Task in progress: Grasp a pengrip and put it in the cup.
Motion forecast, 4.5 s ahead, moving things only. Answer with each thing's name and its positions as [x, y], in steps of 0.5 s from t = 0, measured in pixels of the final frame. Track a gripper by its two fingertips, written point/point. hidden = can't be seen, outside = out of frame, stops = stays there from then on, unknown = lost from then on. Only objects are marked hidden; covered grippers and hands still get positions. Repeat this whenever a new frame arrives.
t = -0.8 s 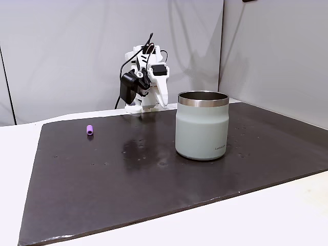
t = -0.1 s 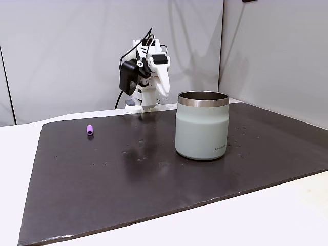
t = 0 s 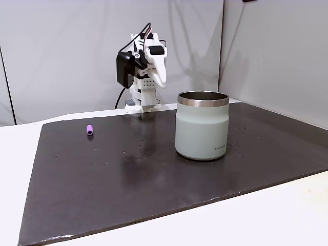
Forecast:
purple pen grip: [90, 130] [90, 130] [90, 130] [90, 130] [90, 130] [92, 130] [93, 117] [115, 75] [163, 51] [196, 64]
white robot gripper: [165, 83]/[163, 87] [128, 60]/[129, 62] [98, 86]/[115, 85] [80, 111]/[106, 106] [80, 131]/[104, 122] [85, 132]/[99, 126] [88, 120]/[96, 116] [110, 76]/[116, 74] [159, 52]/[161, 50] [193, 65]/[192, 63]

